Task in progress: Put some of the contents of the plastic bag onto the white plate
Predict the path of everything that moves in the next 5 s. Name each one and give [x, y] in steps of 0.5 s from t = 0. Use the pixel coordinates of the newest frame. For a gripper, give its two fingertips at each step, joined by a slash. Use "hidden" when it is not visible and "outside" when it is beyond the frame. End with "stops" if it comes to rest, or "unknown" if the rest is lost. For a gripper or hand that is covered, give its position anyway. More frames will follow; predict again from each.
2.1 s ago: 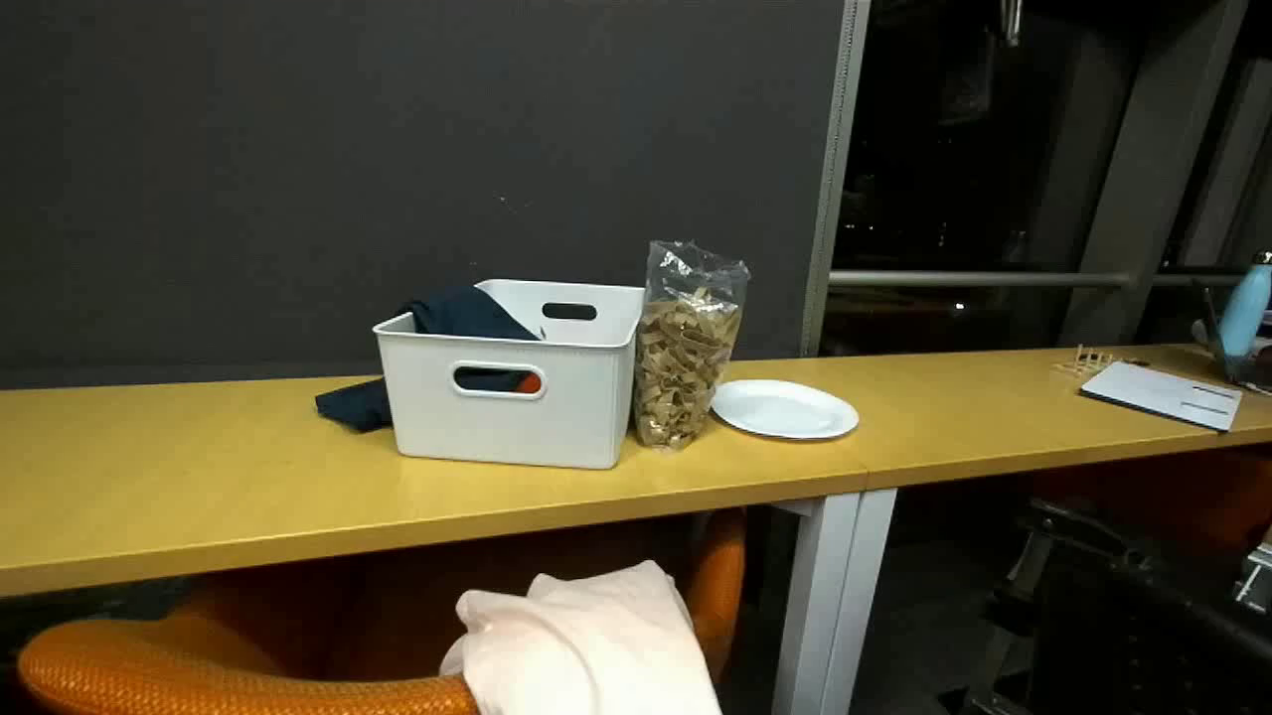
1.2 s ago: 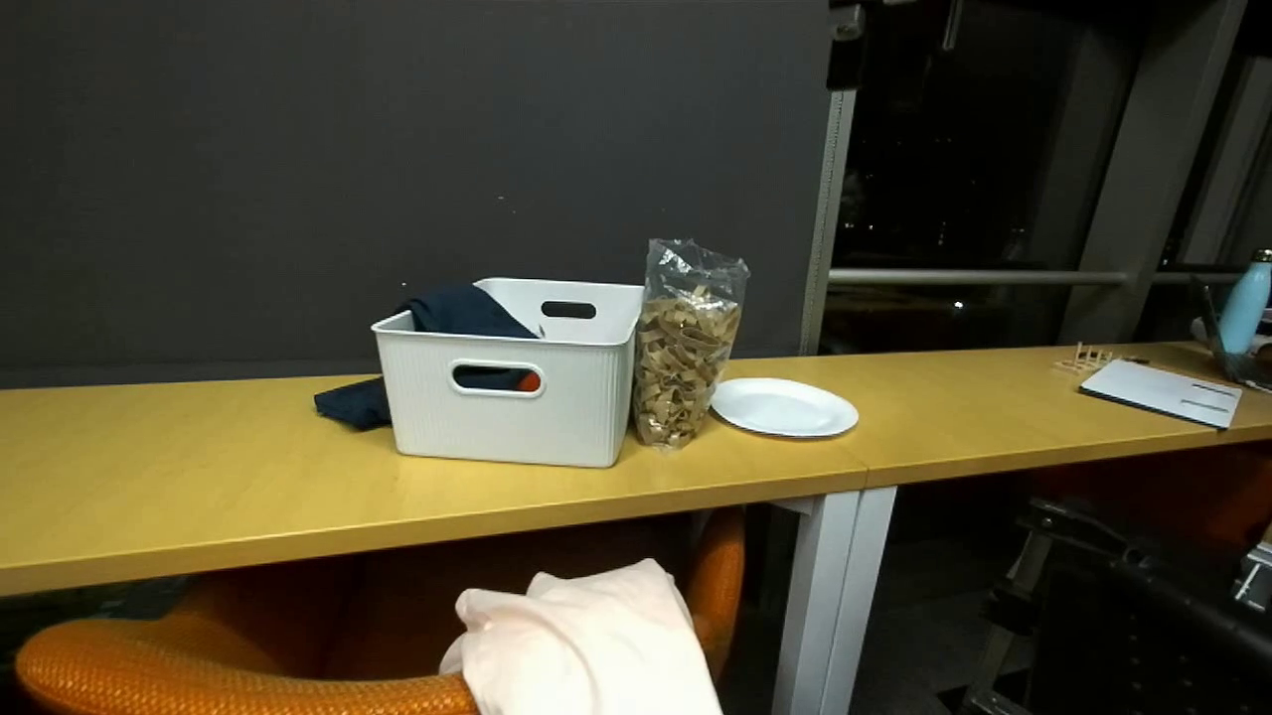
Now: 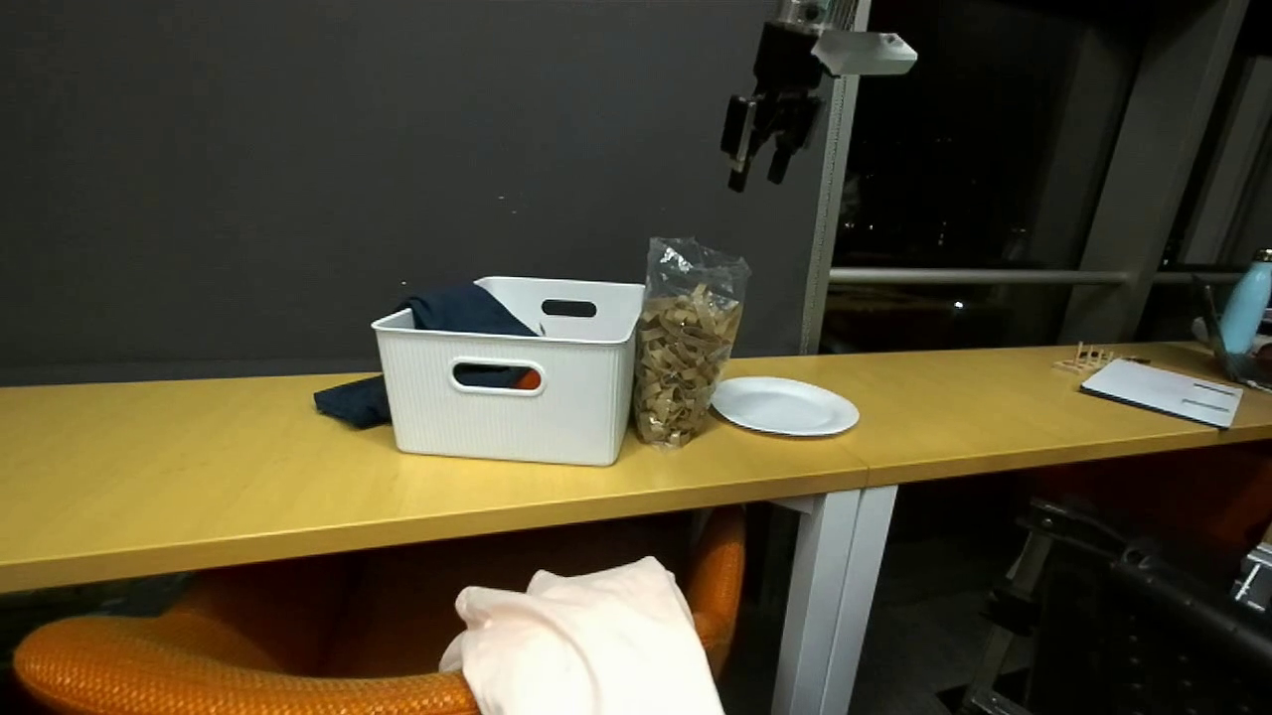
clump of tan rubber bands: [690, 336] [690, 336] [690, 336] [690, 336] [689, 338] [686, 347] [679, 360] [679, 343] [686, 285] [698, 230] [743, 210]
gripper: [778, 180]/[740, 188] [735, 214]/[722, 217] [693, 257]/[692, 257] [700, 294]/[699, 294] [712, 304]/[689, 310] [707, 322]/[672, 332] [689, 343]/[663, 350] [677, 330]/[672, 331] [683, 268]/[678, 268] [699, 218]/[693, 218] [737, 190]/[731, 191]

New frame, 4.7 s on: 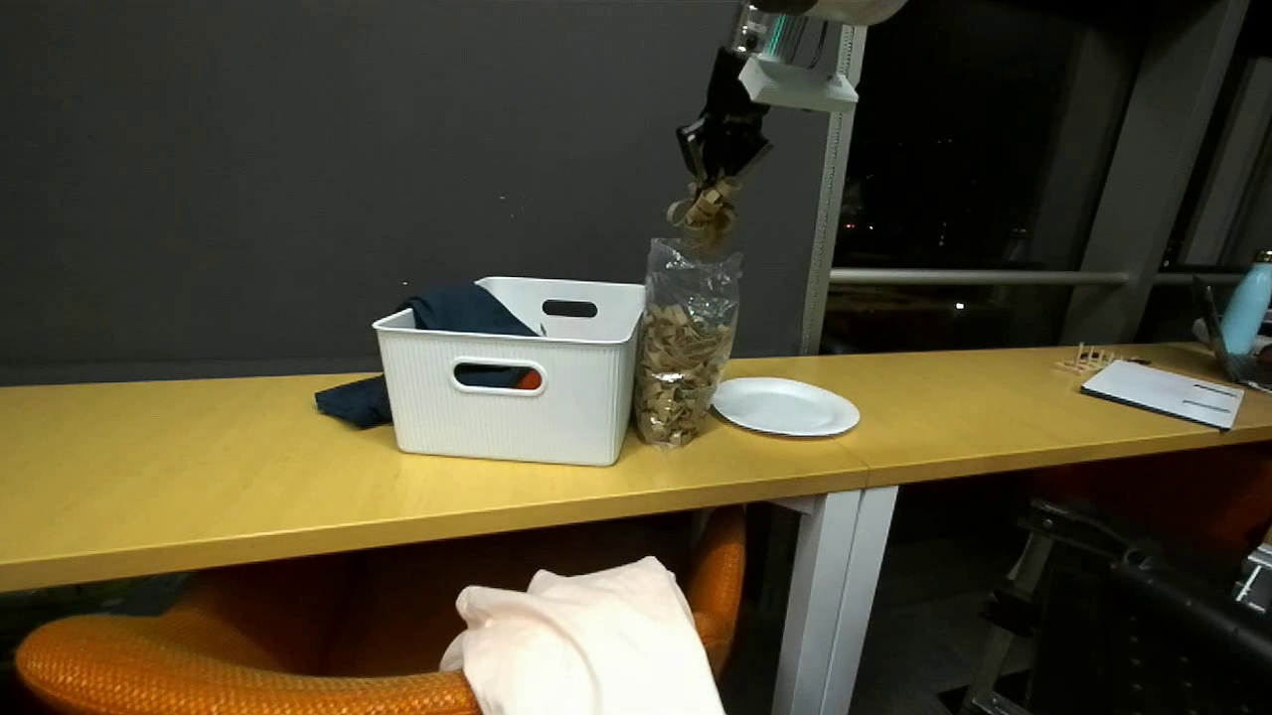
clump of tan rubber bands: [704, 214] [778, 205] [832, 275] [836, 332] [805, 357] [791, 384] [781, 403] stops
tan rubber band: hidden hidden [871, 369] [869, 390] [869, 405] stops
tan rubber band: hidden hidden [880, 415] [901, 420] [916, 423] stops
gripper: [711, 206]/[705, 206] [778, 193]/[772, 193] [854, 276]/[848, 278] [841, 329]/[836, 331] [806, 345]/[797, 348] [815, 339]/[779, 352] [842, 315]/[791, 332] [901, 322]/[845, 338] [932, 354]/[874, 369] [922, 392]/[865, 408] [916, 411]/[861, 428]

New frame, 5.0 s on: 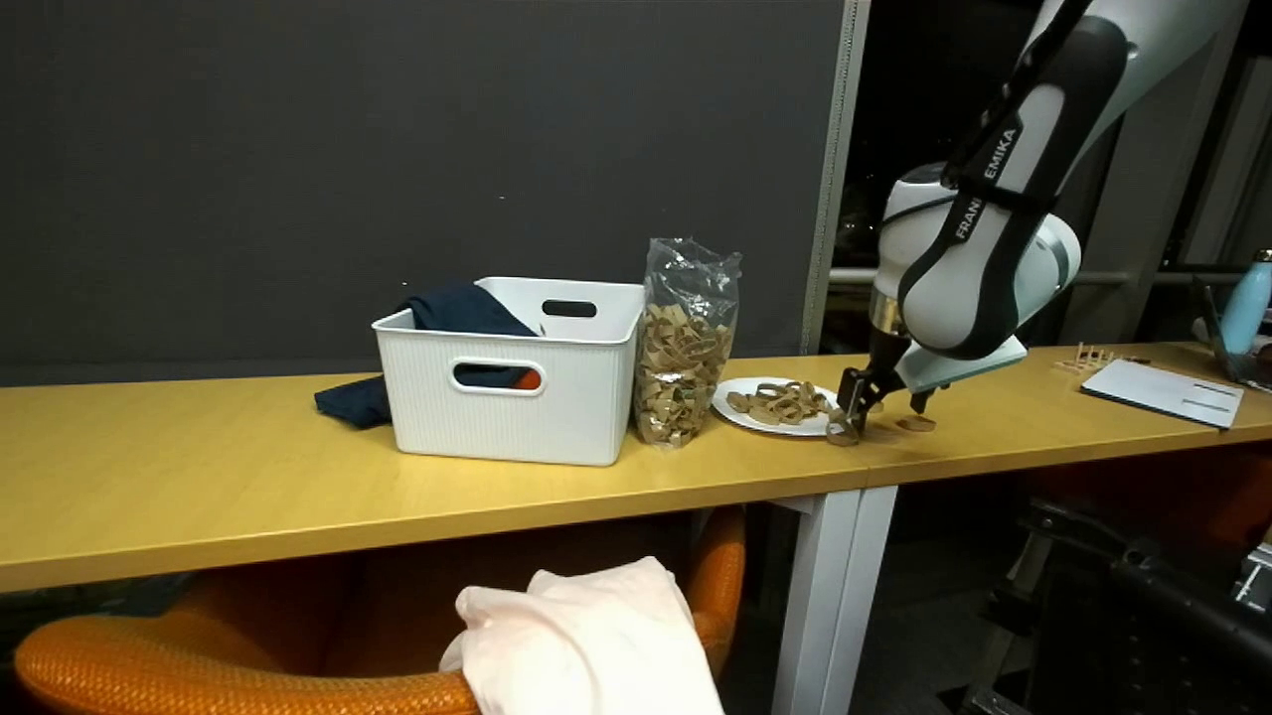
tan rubber band: [843, 439] [843, 441] [841, 442] [843, 441] [846, 437] [840, 406] [833, 369] [832, 398] [831, 415] stops
gripper: [916, 411]/[861, 428] [903, 417]/[848, 434] [897, 422]/[842, 438] [882, 430]/[839, 441] [857, 438]/[845, 441] [847, 425]/[846, 425] [839, 374]/[838, 374] [833, 354]/[827, 355] [849, 359]/[813, 366] [891, 360]/[834, 372] [907, 394]/[848, 410]

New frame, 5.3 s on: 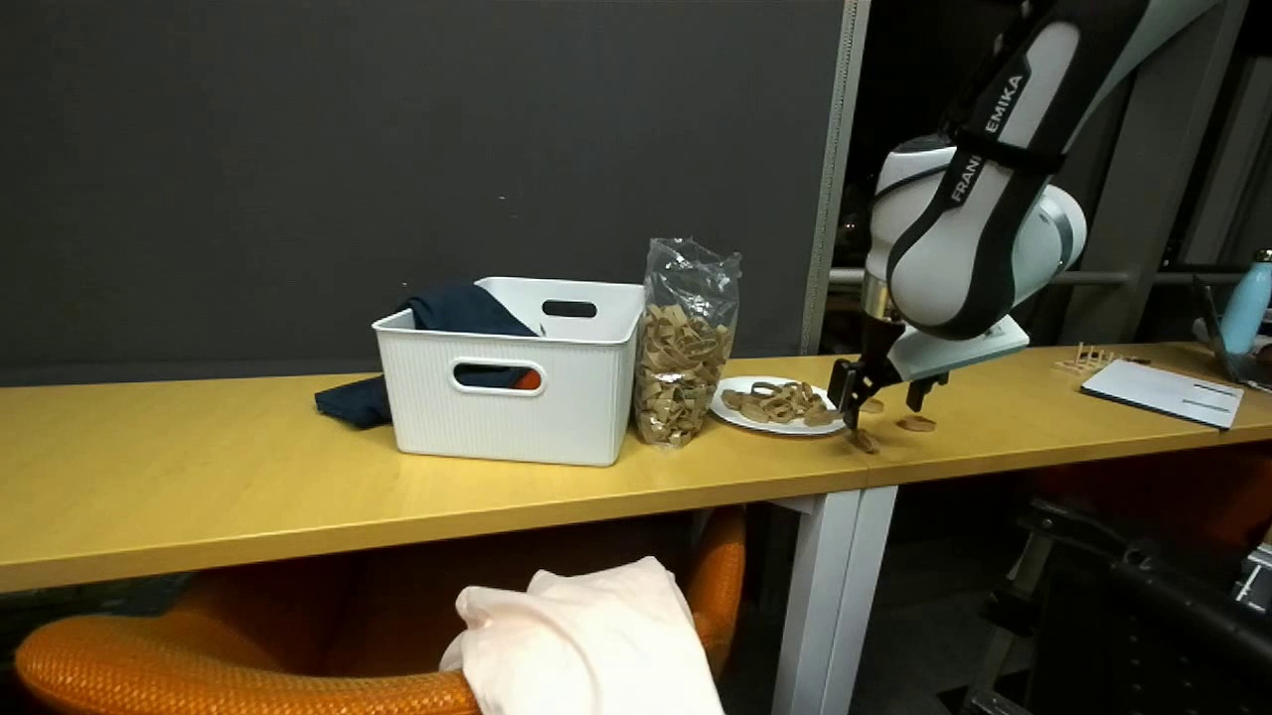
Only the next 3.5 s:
tan rubber band: [863, 441] [867, 441] [880, 441] [860, 391] [839, 341] [825, 331] [827, 401] [827, 401]
gripper: [911, 408]/[853, 425] [905, 424]/[862, 436] [887, 436]/[876, 439] [866, 406]/[865, 406] [839, 327]/[839, 327] [842, 309]/[819, 313] [869, 273]/[816, 283] [900, 177]/[837, 189]

